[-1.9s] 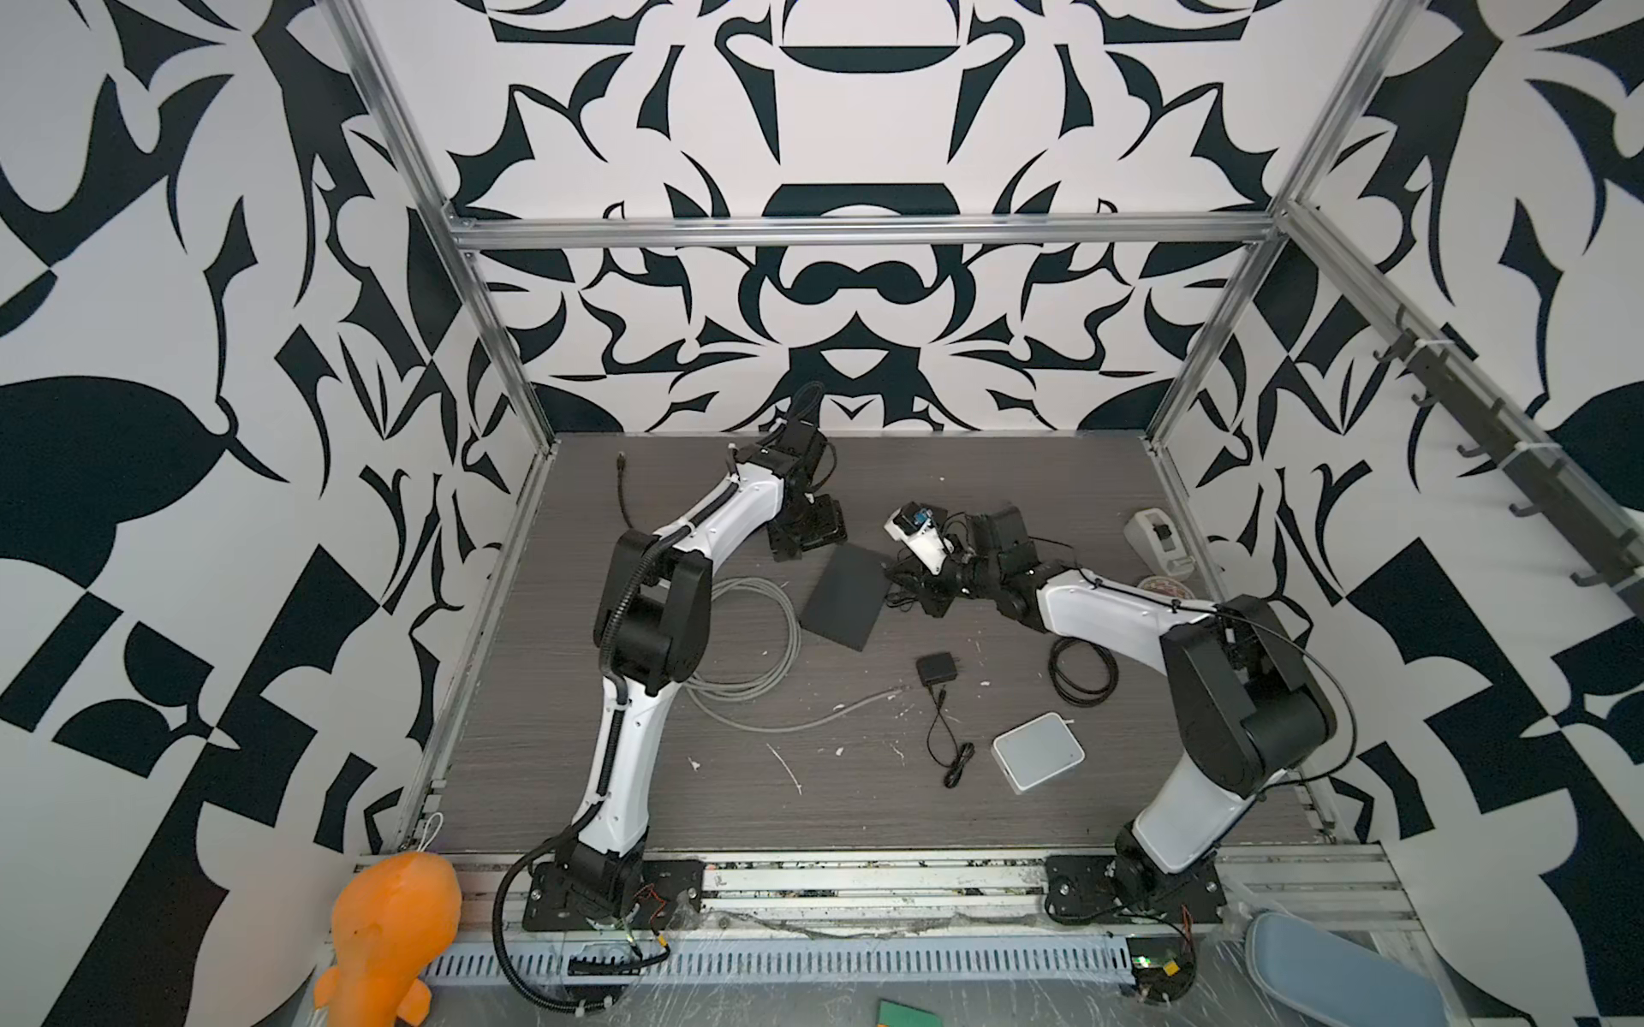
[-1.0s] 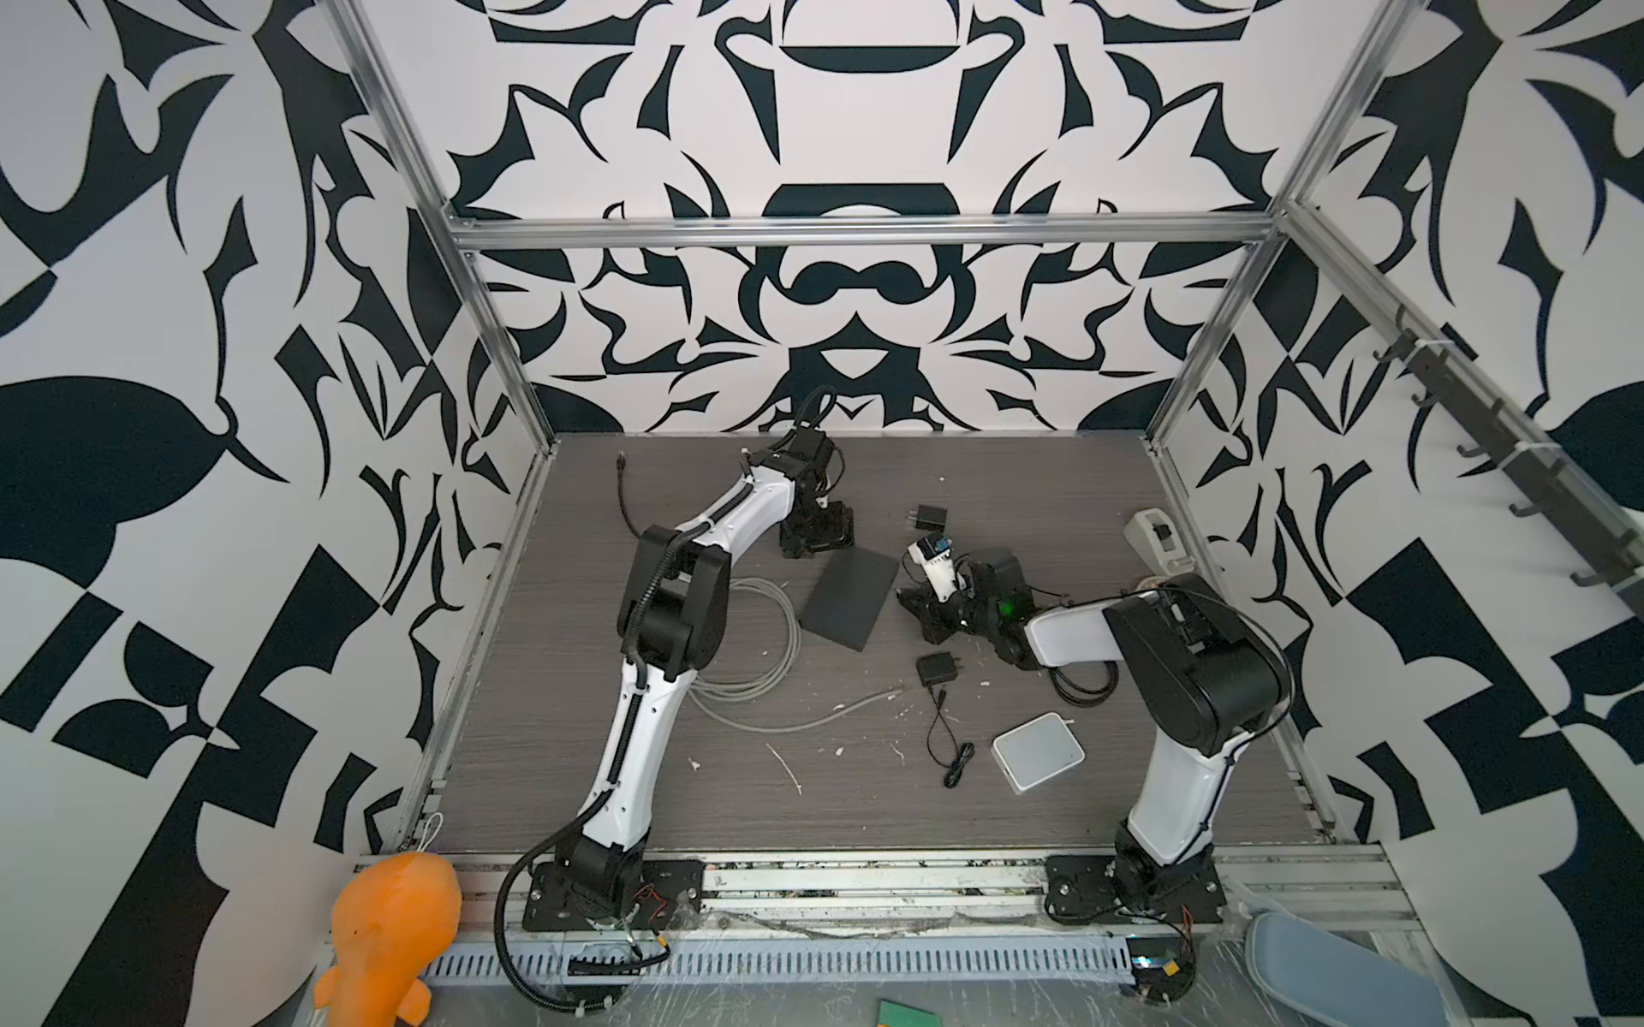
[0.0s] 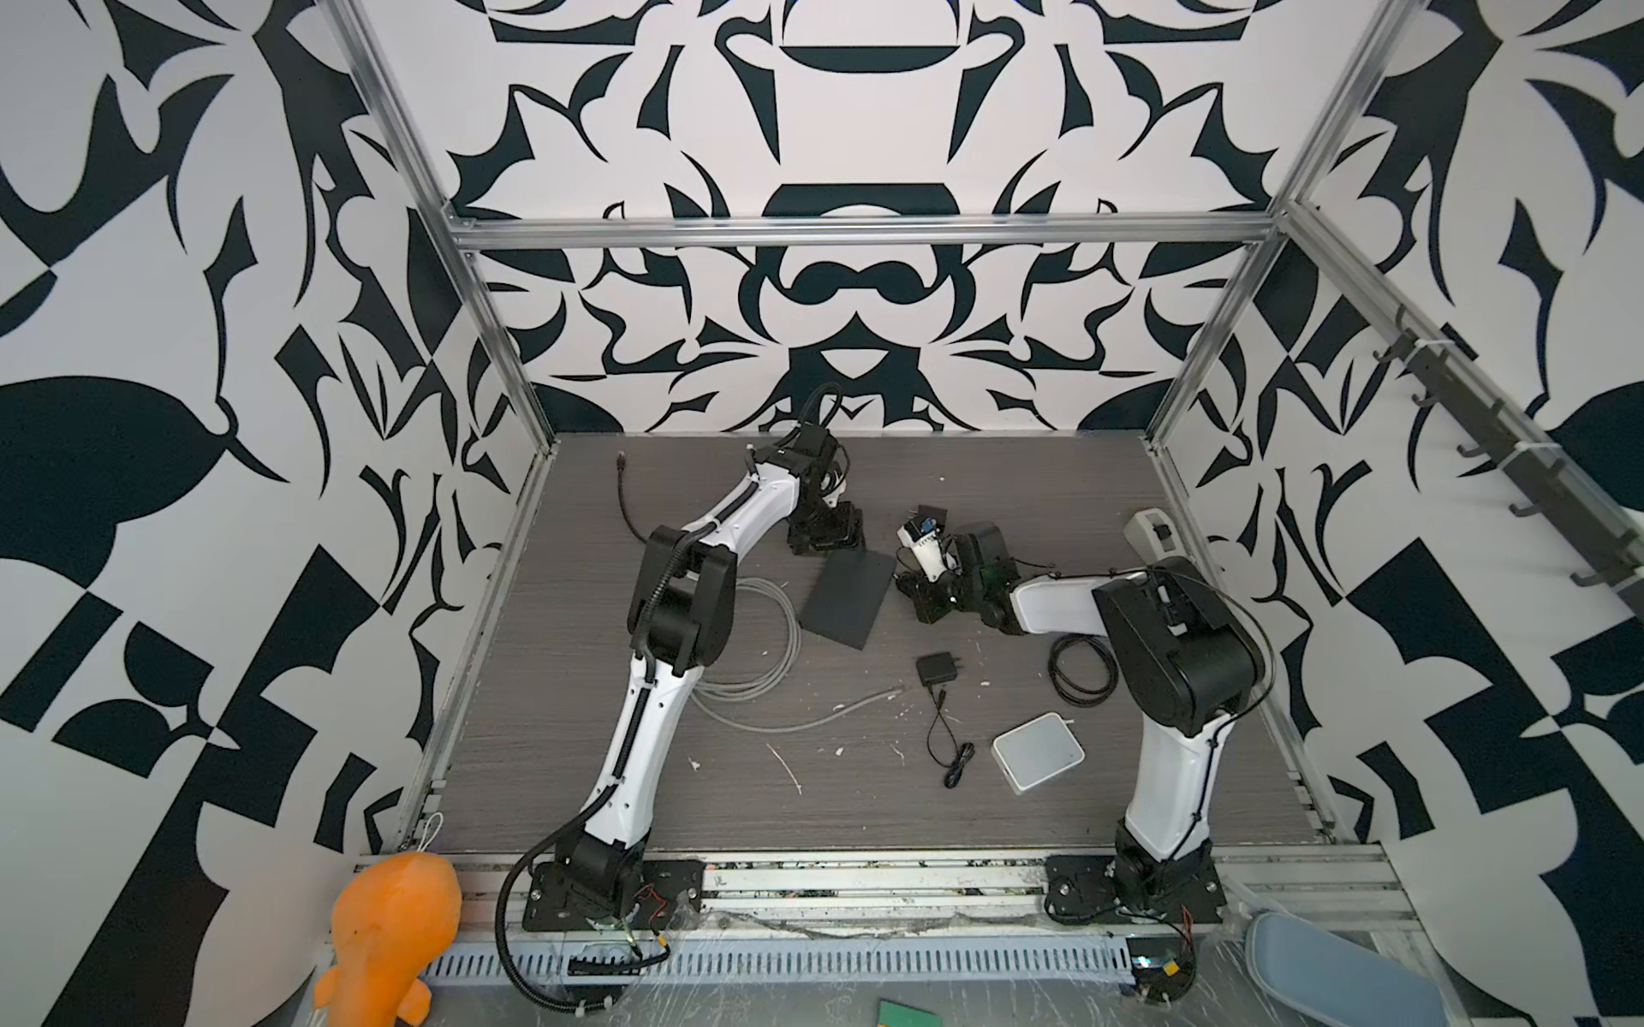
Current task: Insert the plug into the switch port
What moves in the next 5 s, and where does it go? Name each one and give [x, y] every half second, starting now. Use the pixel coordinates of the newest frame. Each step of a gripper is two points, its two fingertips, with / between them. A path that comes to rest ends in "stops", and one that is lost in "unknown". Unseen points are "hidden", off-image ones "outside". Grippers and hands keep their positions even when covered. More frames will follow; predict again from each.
robot's right gripper: [902, 587]/[903, 586] [916, 583]/[917, 583] [941, 551]/[942, 551] [905, 591]/[906, 590] [902, 587]/[904, 586] [898, 590]/[899, 589] [901, 588]/[902, 588] [898, 586]/[899, 586] [893, 586]/[894, 585] [888, 602]/[889, 601] [886, 598]/[887, 597]

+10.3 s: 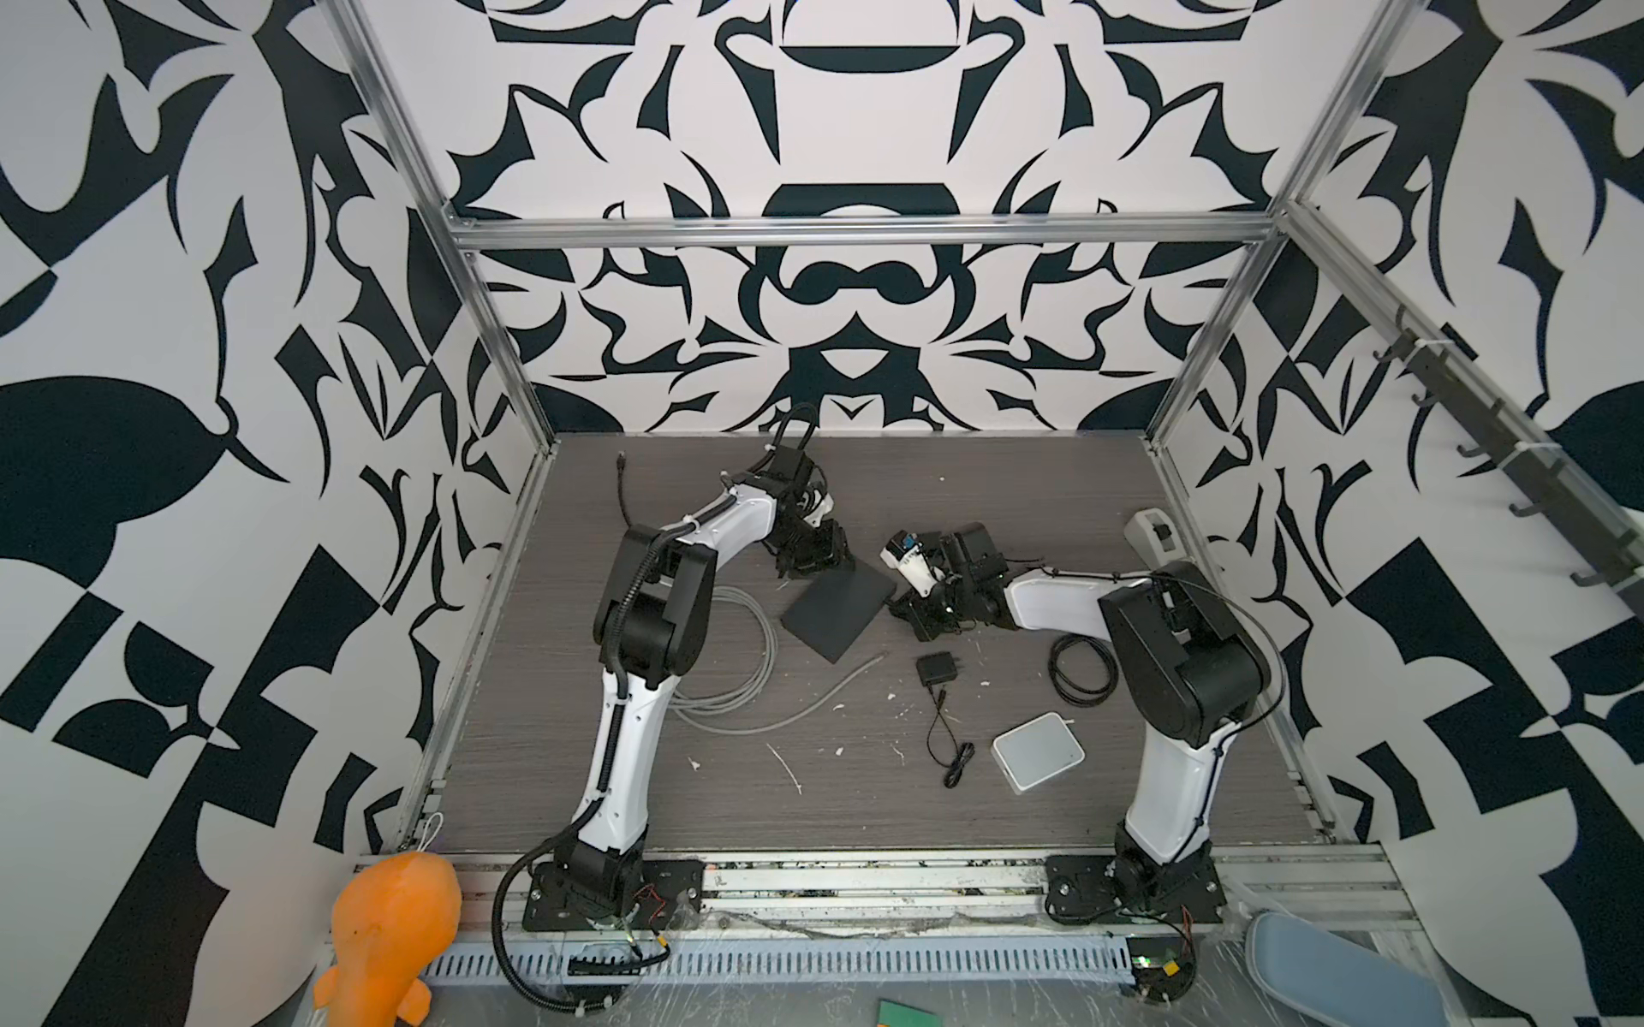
black network switch: [837, 611] [838, 607] [841, 604] [848, 604] [864, 597] [877, 590] stops
black power adapter with cord: [940, 570] [940, 570] [940, 570] [939, 567] [936, 550] [932, 534] [927, 521] stops
black ethernet cable: [689, 526] [689, 526] [689, 526] [689, 526] [689, 526] [689, 526] [689, 526] [689, 526] [689, 528] [701, 557] [745, 542]
robot's left gripper: [830, 576]/[856, 569] [831, 574]/[854, 570] [831, 574]/[857, 568] [812, 580]/[846, 569] [814, 603]/[846, 591] [849, 597]/[881, 584] [793, 543]/[827, 531] [762, 543]/[798, 543] [765, 514]/[788, 523] [787, 528]/[789, 529] [820, 516]/[821, 517]
robot's right gripper: [895, 612]/[896, 612] [894, 606]/[894, 605] [889, 598]/[895, 594] [902, 582]/[918, 578] [884, 617]/[898, 621] [897, 546]/[910, 553] [944, 551]/[961, 551] [952, 507]/[1001, 497] [955, 505]/[1000, 503] [900, 515]/[934, 514] [861, 490]/[883, 501]

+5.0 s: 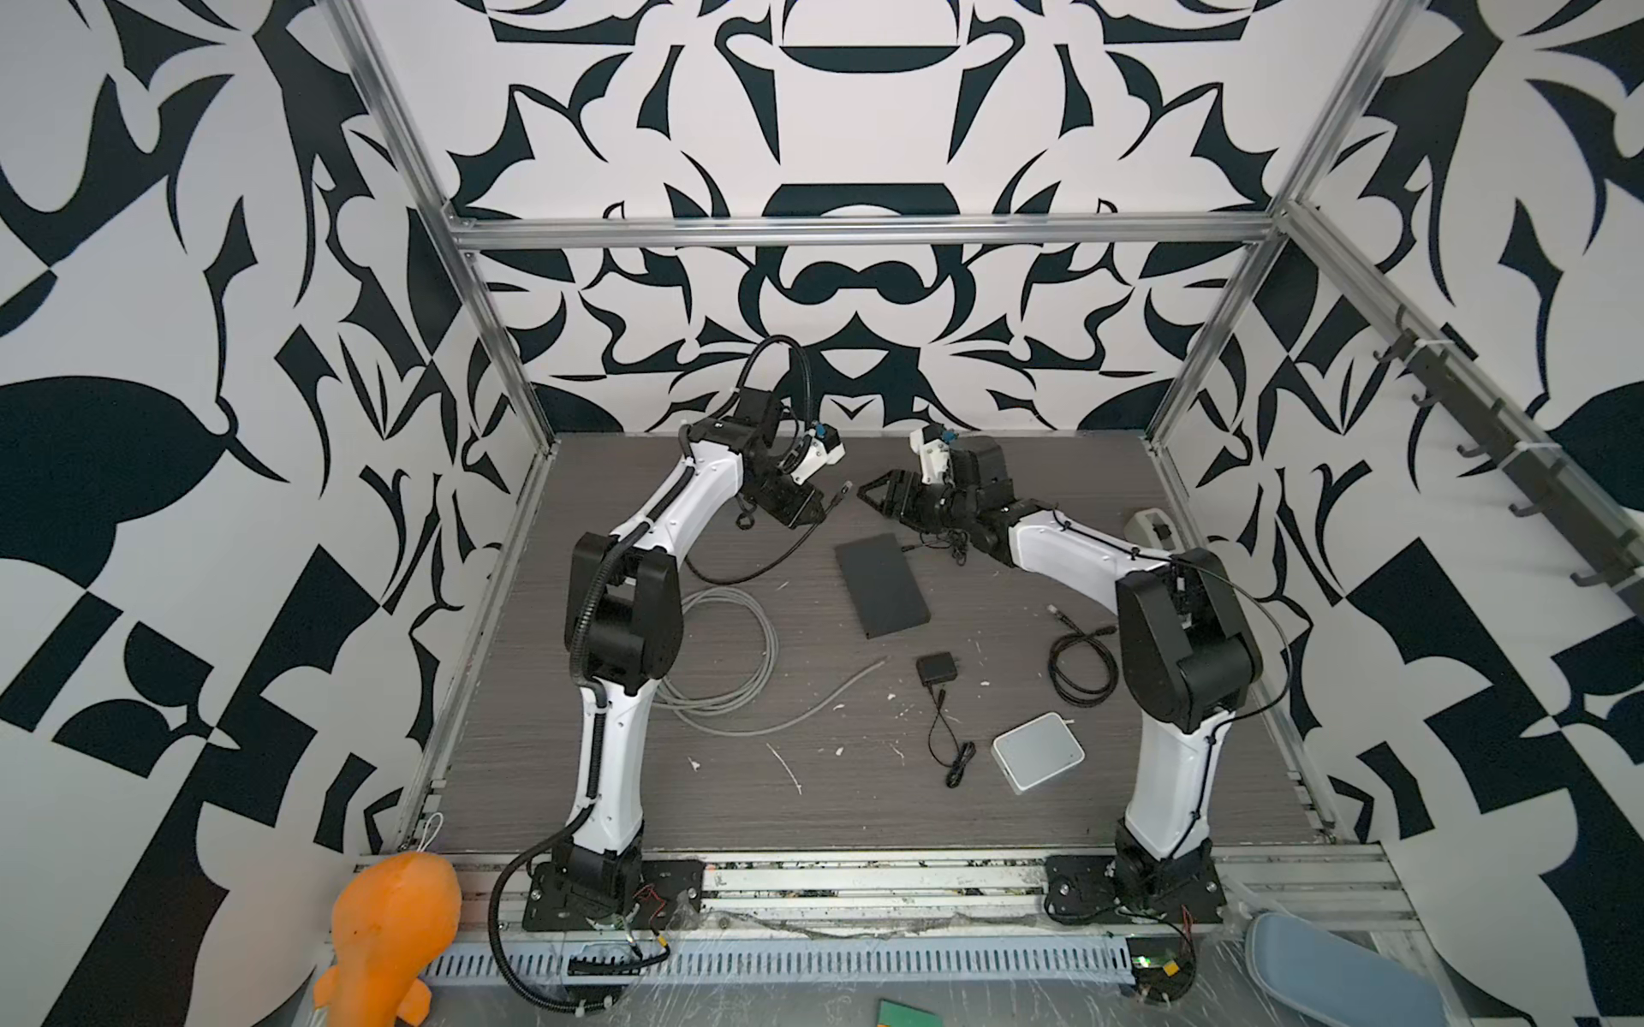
black network switch: [881, 585] [881, 585] [881, 585] [881, 585] [881, 585] [881, 585] [881, 585] [881, 585] [881, 585] [895, 587] [914, 585]
robot's left gripper: [820, 516]/[821, 517] [831, 528]/[832, 529] [833, 529]/[834, 529] [822, 528]/[835, 538] [852, 534]/[862, 544] [851, 543]/[857, 550] [857, 546]/[859, 548] [814, 547]/[815, 550] [799, 575]/[800, 578] [829, 566]/[831, 569] [846, 569]/[847, 572]
robot's right gripper: [861, 490]/[883, 501] [859, 484]/[871, 495] [855, 493]/[860, 498] [866, 513]/[867, 513] [873, 527]/[873, 528] [872, 530]/[873, 530] [875, 533]/[875, 533] [890, 524]/[909, 541] [887, 540]/[919, 553] [883, 555]/[917, 562] [898, 553]/[929, 556]

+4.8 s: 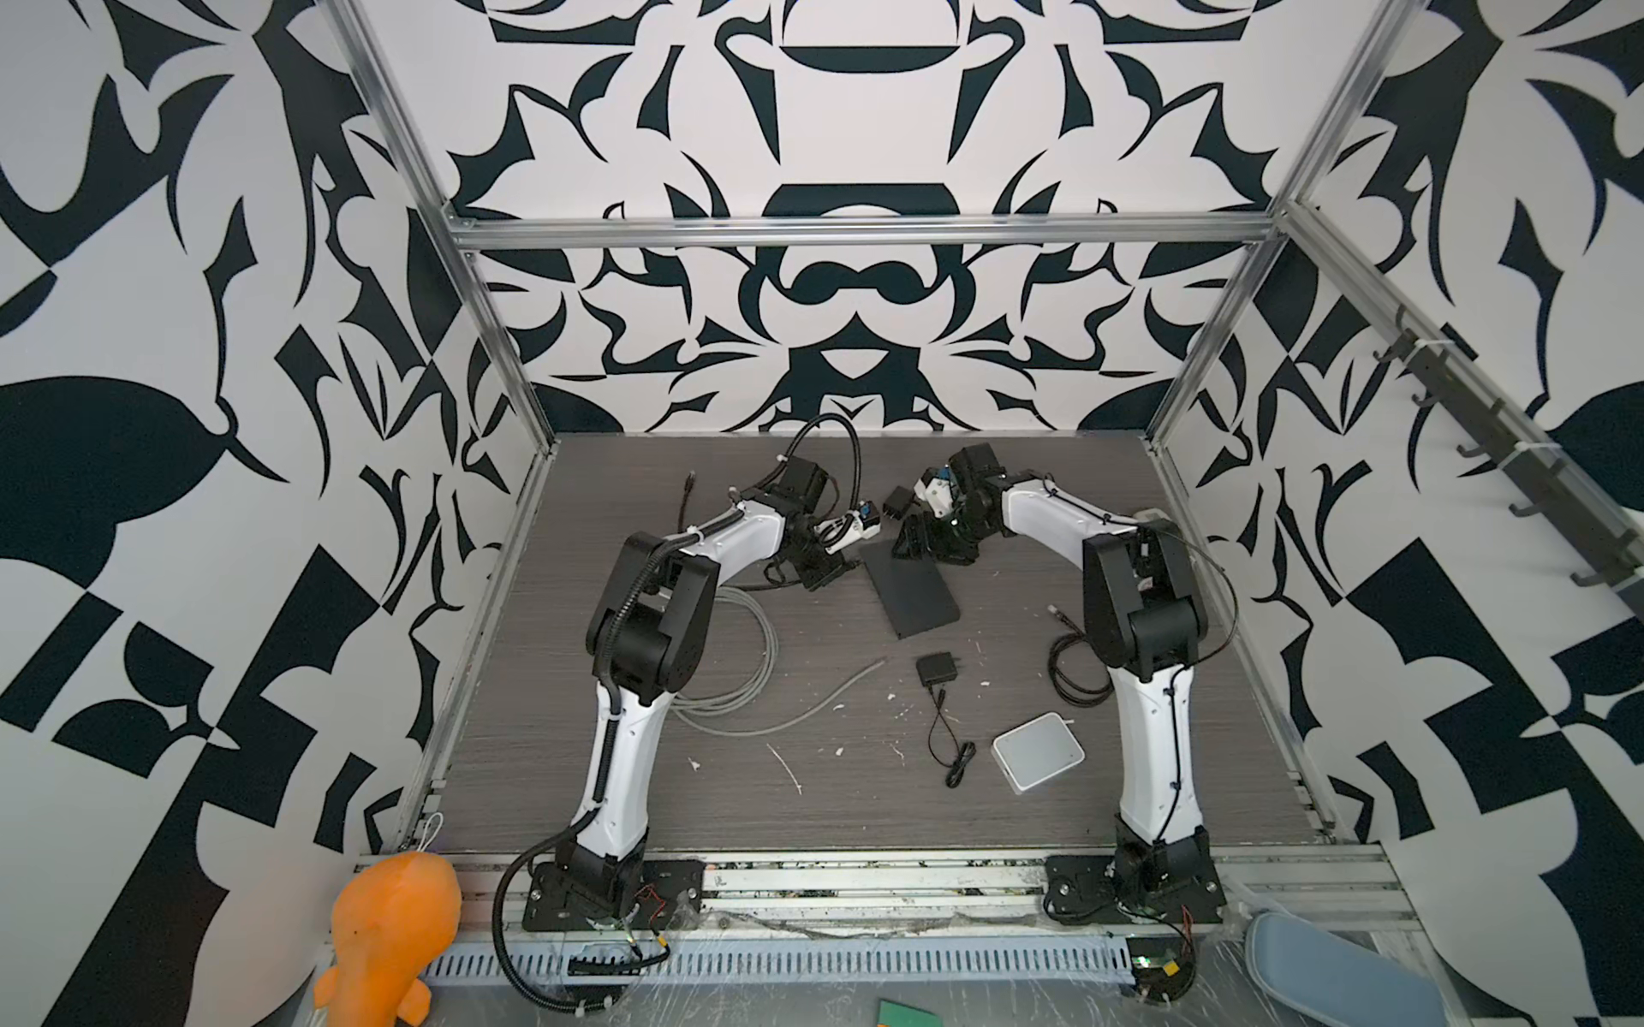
robot's left gripper: [840, 571]/[841, 574] [847, 573]/[848, 576] [849, 571]/[850, 574] [845, 567]/[847, 570] [844, 566]/[845, 569] [844, 566]/[845, 568] [841, 565]/[843, 568] [813, 525]/[822, 540] [866, 642]/[879, 658] [856, 670]/[865, 682] [854, 657]/[856, 659]
robot's right gripper: [893, 554]/[927, 558] [899, 555]/[928, 556] [901, 559]/[927, 558] [899, 563]/[922, 558] [899, 568]/[921, 561] [898, 569]/[919, 560] [896, 566]/[921, 560] [888, 574]/[916, 572] [903, 573]/[931, 575] [909, 576]/[938, 578] [908, 609]/[931, 615]

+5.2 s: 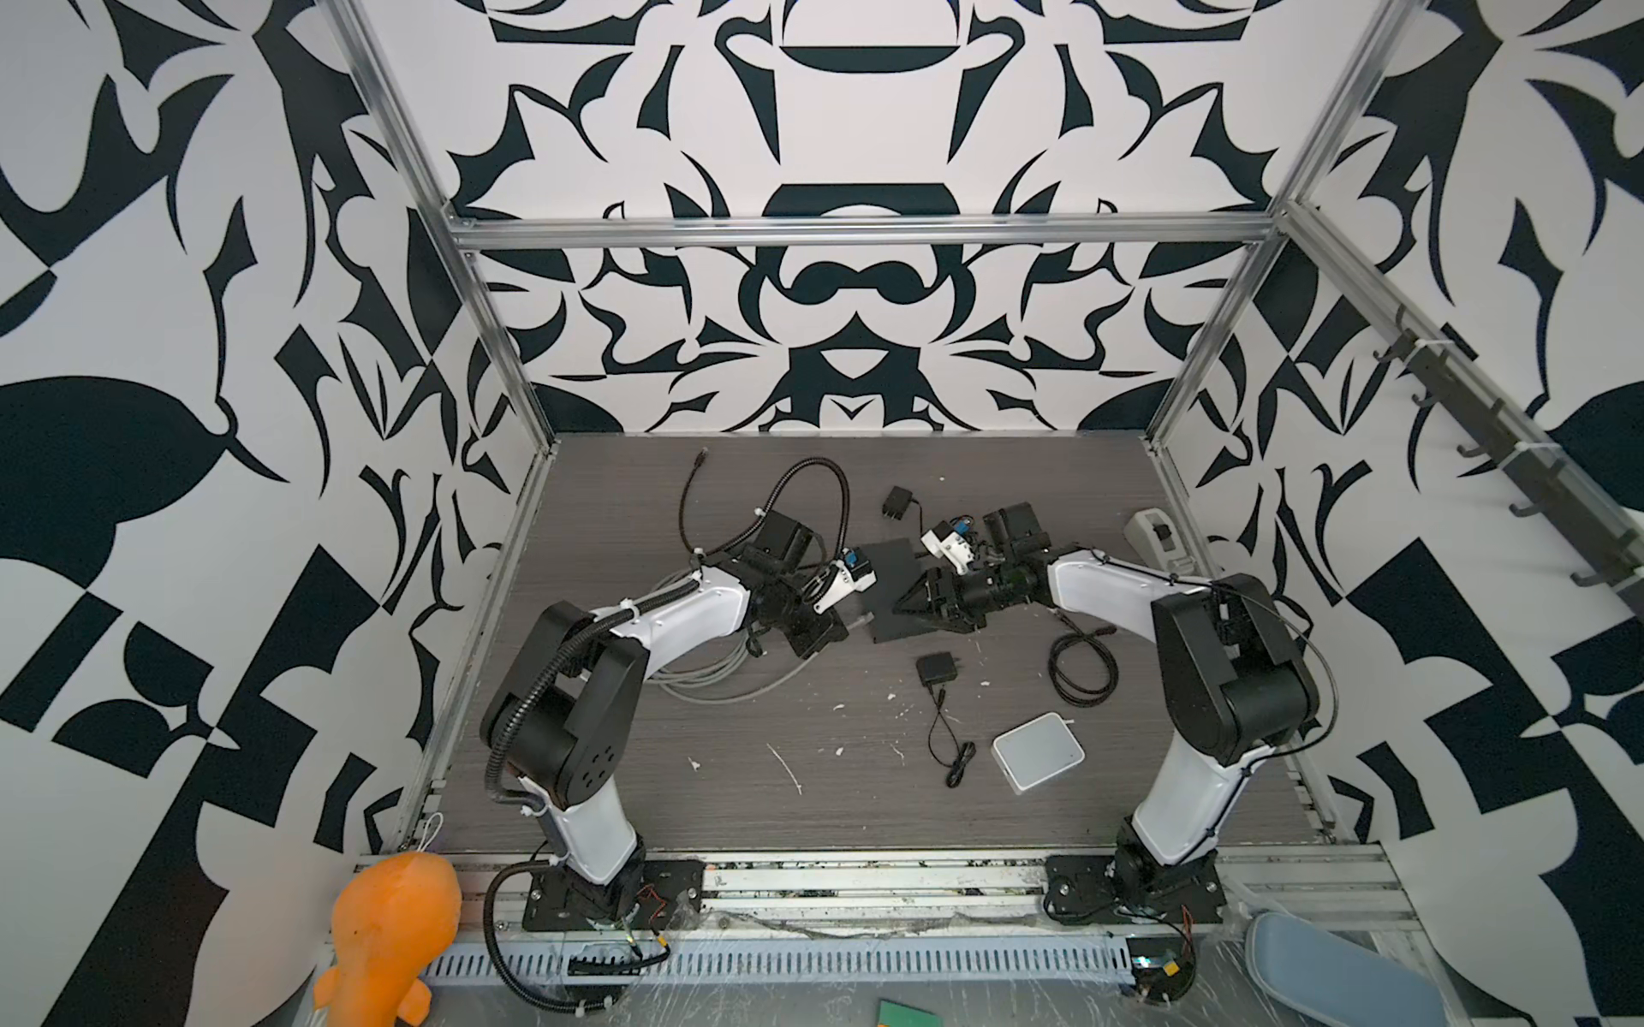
robot's right gripper: [893, 610]/[911, 620] [866, 593]/[877, 607] [851, 605]/[858, 614] [848, 616]/[851, 619] [854, 629]/[856, 631] [858, 636]/[859, 638] [861, 636]/[862, 639] [876, 622]/[890, 648] [879, 605]/[889, 620] [864, 612]/[873, 619] [853, 617]/[861, 623]

